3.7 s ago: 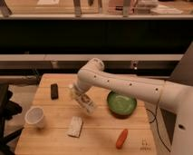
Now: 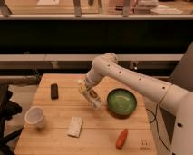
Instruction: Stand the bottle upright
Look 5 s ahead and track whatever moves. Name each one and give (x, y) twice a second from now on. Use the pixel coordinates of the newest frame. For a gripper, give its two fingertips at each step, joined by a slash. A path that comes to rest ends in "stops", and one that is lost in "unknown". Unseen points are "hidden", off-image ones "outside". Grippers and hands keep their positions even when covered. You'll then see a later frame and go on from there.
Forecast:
clear plastic bottle with white cap: (91, 96) (91, 95) (91, 92) (88, 91) (86, 90) (84, 89) stops
robot gripper: (81, 91)/(87, 87) (81, 90)/(87, 86) (80, 90)/(85, 85) (78, 89)/(82, 84) (76, 88)/(80, 83) (75, 88)/(79, 82) (74, 88)/(78, 82) (75, 88)/(79, 81) (77, 88)/(79, 81) (78, 87)/(80, 80) (79, 88)/(81, 81)

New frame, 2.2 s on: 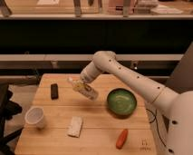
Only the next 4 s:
robot gripper: (75, 88)/(79, 83) (74, 88)/(78, 82) (74, 88)/(78, 81) (76, 88)/(79, 81) (78, 88)/(80, 81) (79, 88)/(80, 81) (79, 89)/(81, 82) (81, 91)/(82, 83) (84, 93)/(83, 85)

